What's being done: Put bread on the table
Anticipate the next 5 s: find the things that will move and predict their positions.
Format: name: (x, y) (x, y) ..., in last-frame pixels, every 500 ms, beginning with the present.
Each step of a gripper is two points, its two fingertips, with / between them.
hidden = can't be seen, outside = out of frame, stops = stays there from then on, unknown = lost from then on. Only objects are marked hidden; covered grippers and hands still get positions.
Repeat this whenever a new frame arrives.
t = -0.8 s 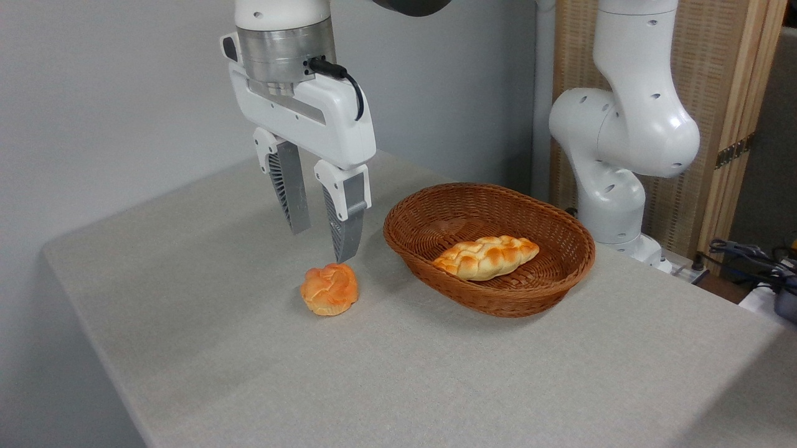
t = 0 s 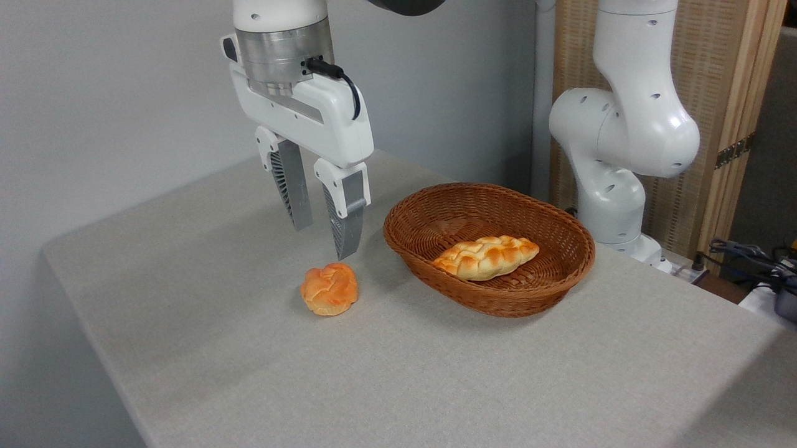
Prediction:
long braided bread: (487, 258) (487, 258) (487, 258) (487, 258) (487, 258) (487, 258) (487, 258) (487, 252) (460, 257) (414, 273) (369, 288)
robot gripper with gray fingers: (301, 229)/(345, 258) (306, 228)/(350, 258) (339, 215)/(376, 245) (410, 215)/(435, 243) (450, 240)/(468, 267) (467, 254)/(481, 279) (470, 259)/(480, 279) (471, 250)/(480, 268) (447, 251)/(455, 269) (405, 264)/(412, 283) (363, 277)/(369, 297)

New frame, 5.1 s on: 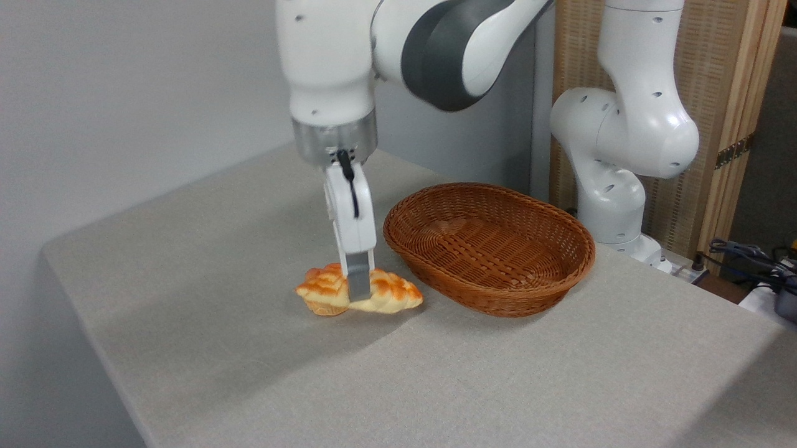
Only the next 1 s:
long braided bread: (360, 291) (363, 320) (365, 331)
robot gripper with gray fingers: (355, 280)/(360, 300) (349, 295)/(355, 320) (312, 244)/(332, 276)

